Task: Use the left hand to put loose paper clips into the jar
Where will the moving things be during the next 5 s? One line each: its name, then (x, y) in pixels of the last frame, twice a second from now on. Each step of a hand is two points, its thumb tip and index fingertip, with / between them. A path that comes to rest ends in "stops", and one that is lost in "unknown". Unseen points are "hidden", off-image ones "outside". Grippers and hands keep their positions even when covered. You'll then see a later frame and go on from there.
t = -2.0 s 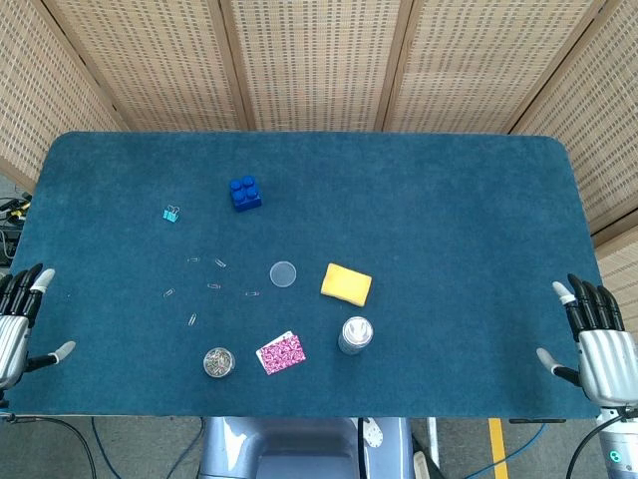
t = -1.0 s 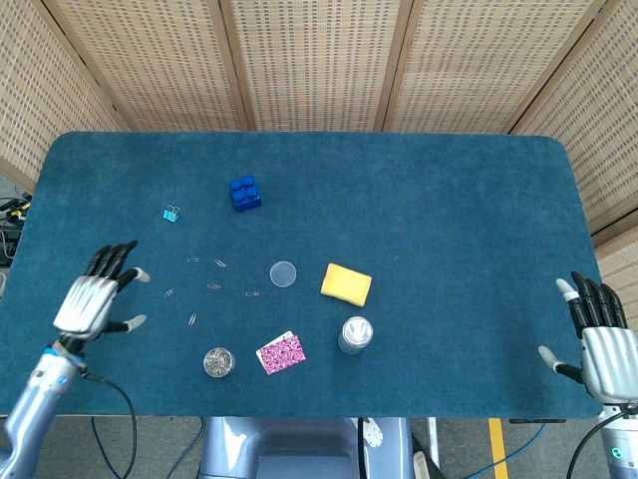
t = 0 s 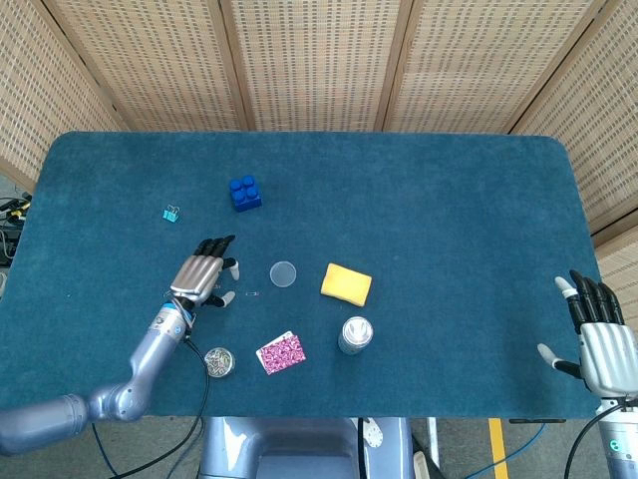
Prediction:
pink paper clip: (252, 293) (252, 293) (252, 293) (252, 293) (251, 295) (250, 294) (222, 289) (200, 342) (211, 356) (216, 361) hidden
left robot hand: (233, 293)/(237, 278) (244, 296)/(248, 284) (250, 297)/(253, 289) (249, 297)/(252, 290) (250, 297)/(251, 294) (249, 295)/(250, 292) (221, 290)/(222, 287) (198, 342)/(200, 339) (209, 357)/(211, 354) (210, 358)/(213, 352) (191, 338)/(198, 317)

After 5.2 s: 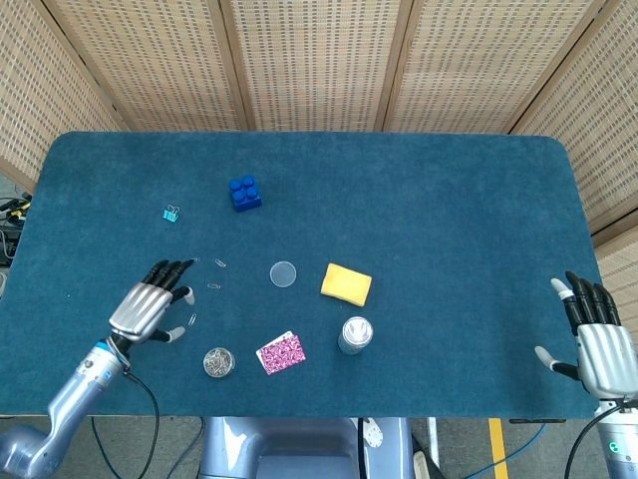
pink paper clip: (213, 285) (213, 285) (213, 285) (213, 285) (213, 285) (213, 287) (211, 285) (204, 326) (206, 355) (216, 361) (218, 362)
left robot hand: (183, 329)/(192, 303) (189, 290)/(191, 277) (206, 287)/(208, 276) (213, 289)/(215, 281) (214, 289)/(216, 282) (213, 289)/(213, 286) (211, 287)/(210, 284) (203, 327)/(203, 324) (205, 357)/(206, 352) (213, 364)/(217, 357) (199, 336)/(207, 319)

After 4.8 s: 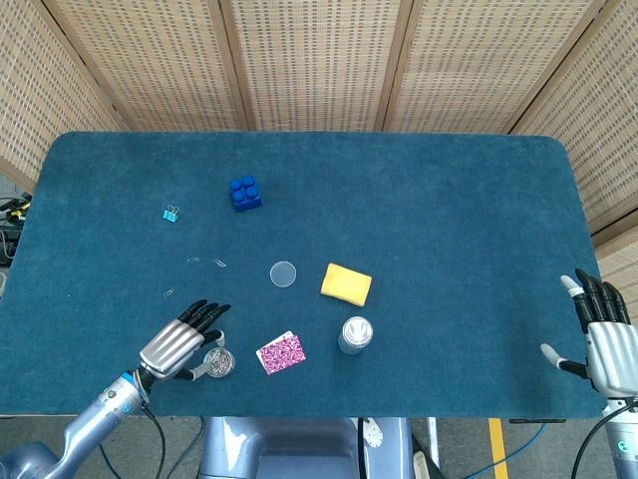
silver paper clip: (193, 259) (193, 259) (193, 259) (193, 259) (193, 259) (193, 259) (193, 259) (194, 261) (199, 265) (212, 280) (209, 346)
left robot hand: (209, 365)/(221, 345) (182, 292)/(186, 279) (181, 265)/(180, 255) (184, 260)/(184, 252) (188, 259)/(188, 253) (192, 261)/(193, 254) (194, 262)/(195, 255) (194, 263)/(195, 259) (199, 266)/(198, 263) (211, 281)/(212, 278) (208, 347)/(210, 344)

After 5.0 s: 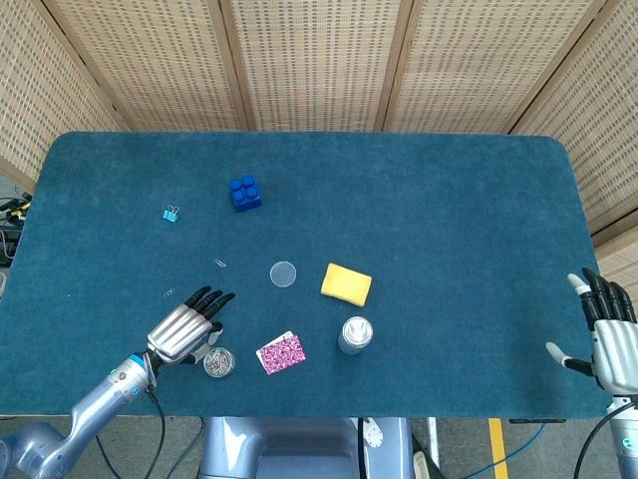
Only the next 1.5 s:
silver paper clip: (209, 346) (210, 357) (216, 360) hidden
left robot hand: (208, 347)/(210, 344) (208, 358)/(210, 355) (212, 362)/(219, 353) (196, 351)/(217, 301)

